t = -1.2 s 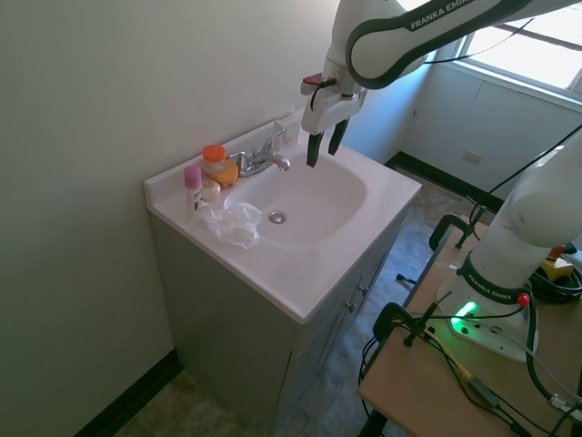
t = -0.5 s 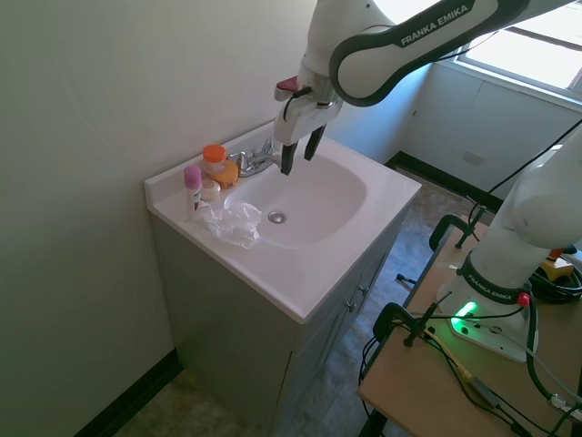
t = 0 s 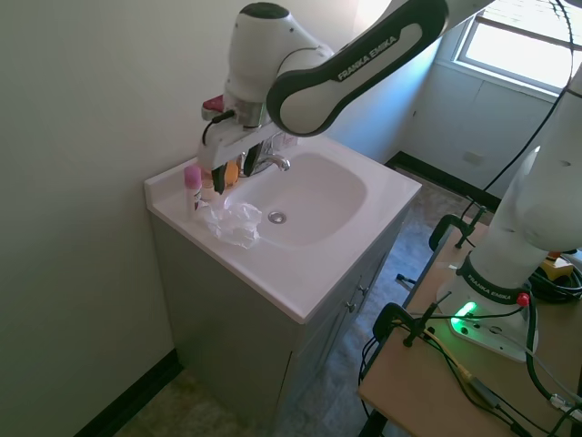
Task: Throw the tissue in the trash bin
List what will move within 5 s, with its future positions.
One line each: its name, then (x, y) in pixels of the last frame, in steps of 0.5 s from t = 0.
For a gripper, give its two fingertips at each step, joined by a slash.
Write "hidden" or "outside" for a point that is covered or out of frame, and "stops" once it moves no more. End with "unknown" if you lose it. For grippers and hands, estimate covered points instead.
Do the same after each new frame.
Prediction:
crumpled white tissue: (233, 224) (234, 225) (236, 228) (239, 223) (245, 205) (250, 187) (297, 102) (362, 58) (375, 80) (364, 112) (353, 145)
gripper: (242, 177)/(216, 193) (238, 199)/(211, 216) (239, 207)/(213, 223) (237, 214)/(219, 225) (235, 217)/(227, 222) (232, 207)/(232, 207) (268, 93)/(268, 93) (364, 39)/(364, 39) (365, 79)/(365, 79) (358, 96)/(358, 96) (359, 98)/(355, 97)

